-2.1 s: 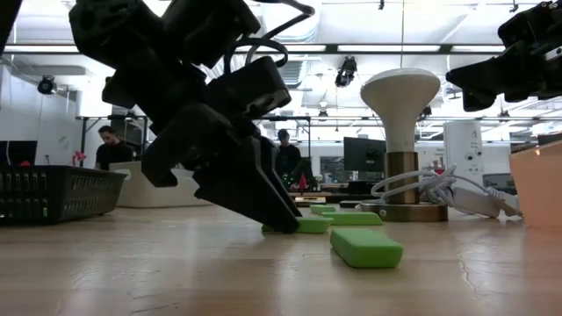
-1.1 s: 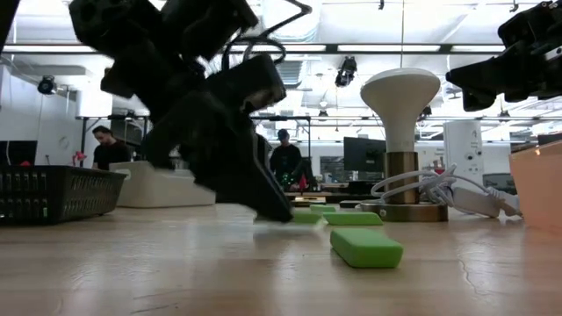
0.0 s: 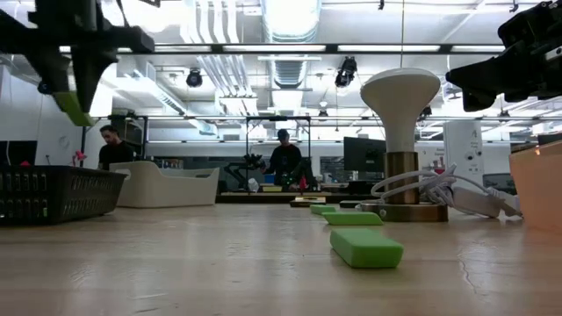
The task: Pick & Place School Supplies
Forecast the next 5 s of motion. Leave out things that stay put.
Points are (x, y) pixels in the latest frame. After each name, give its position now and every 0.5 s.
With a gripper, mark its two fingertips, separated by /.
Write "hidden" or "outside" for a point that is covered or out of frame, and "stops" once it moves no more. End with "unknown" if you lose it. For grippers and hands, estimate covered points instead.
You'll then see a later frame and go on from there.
green eraser: (74, 107) (54, 161) (48, 183) (42, 205) (40, 209) stops
robot's left gripper: (65, 110)/(81, 111) (45, 160)/(64, 161) (38, 197)/(59, 196) (30, 205)/(59, 203) (70, 151)/(93, 150) (219, 9)/outside outside outside outside outside outside

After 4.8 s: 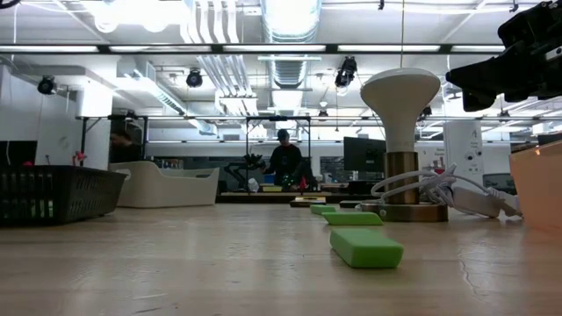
robot's right gripper: (448, 77)/(446, 79) (448, 77)/(446, 79) (452, 33)/(450, 35) (420, 1)/(418, 4) (350, 35)/(351, 38) (304, 70)/(308, 74) (293, 112)/(309, 122) (308, 168)/(326, 172) (308, 185)/(326, 188) (306, 195)/(327, 199) (310, 206)/(332, 208)

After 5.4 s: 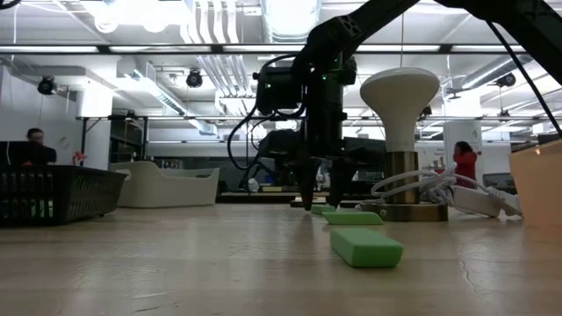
green eraser: (322, 210) (324, 210) (324, 209) (312, 171) (299, 71) (299, 3) hidden hidden (290, 3) (311, 35) (290, 45)
robot's right gripper: (309, 207)/(331, 209) (316, 215)/(329, 215) (317, 212)/(326, 212) (303, 187)/(310, 188) (294, 57)/(296, 63) outside outside outside outside (311, 38)/(311, 44) (293, 44)/(291, 49)

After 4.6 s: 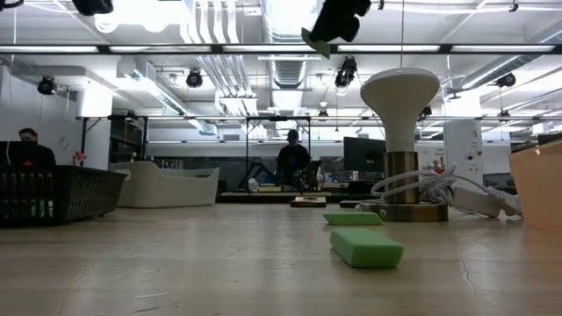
green eraser: (316, 43) (283, 46) (265, 48) (264, 48) (261, 62) (259, 60) (256, 58) (256, 58) (256, 58) (260, 56) (279, 74)
robot's left gripper: outside (178, 9)/outside (196, 55)/(200, 37) (223, 49)/(227, 32) (243, 50)/(249, 33) (247, 64)/(254, 48) (247, 64)/(254, 48) (249, 61)/(253, 50) (250, 58)/(252, 53) (251, 54)/(253, 50) (253, 50)/(254, 46)
robot's right gripper: (313, 39)/(313, 45) (285, 48)/(284, 53) (259, 42)/(262, 47) (260, 47)/(264, 52) (256, 60)/(261, 64) (254, 57)/(259, 62) (250, 52)/(255, 58) (250, 52)/(254, 58) (250, 52)/(255, 58) stops

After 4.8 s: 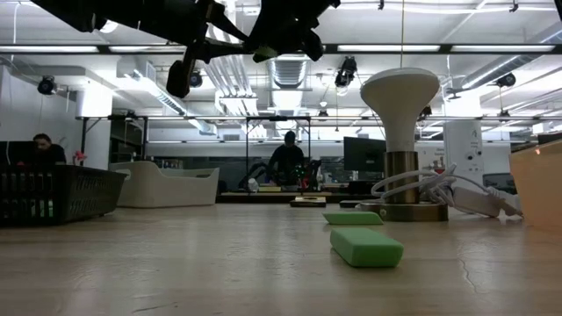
green eraser: (264, 53) (301, 106) (338, 159) (375, 212) stops
robot's left gripper: (253, 50)/(254, 46) (252, 52)/(254, 48) (252, 54)/(252, 53) (255, 54)/(256, 52) (247, 22)/(249, 14) outside outside stops
robot's right gripper: (248, 50)/(256, 59) (250, 53)/(261, 66) (261, 63)/(272, 75) (266, 62)/(276, 77) (292, 38)/(295, 66) (317, 67)/(319, 94) (353, 164)/(350, 178) (352, 194)/(349, 198) (339, 184)/(338, 189) (360, 193)/(357, 198) (372, 206)/(369, 210)

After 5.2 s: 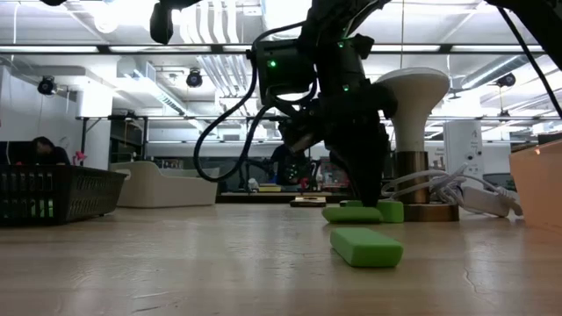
green eraser: (374, 212) (373, 211) (349, 177) (314, 106) hidden hidden (244, 10) (242, 7) (242, 6) (237, 2) hidden
robot's left gripper: outside outside outside outside outside (233, 20)/(234, 13) (234, 18)/(234, 11) (234, 20)/(234, 13) (233, 25)/(235, 11) (232, 28)/(235, 8) (236, 6)/outside
robot's right gripper: (371, 207)/(370, 209) (368, 208)/(368, 209) (345, 173)/(345, 175) (301, 91)/(302, 93) (294, 35)/(295, 38) outside outside/(243, 3) outside/(243, 4) outside/(243, 3) outside outside

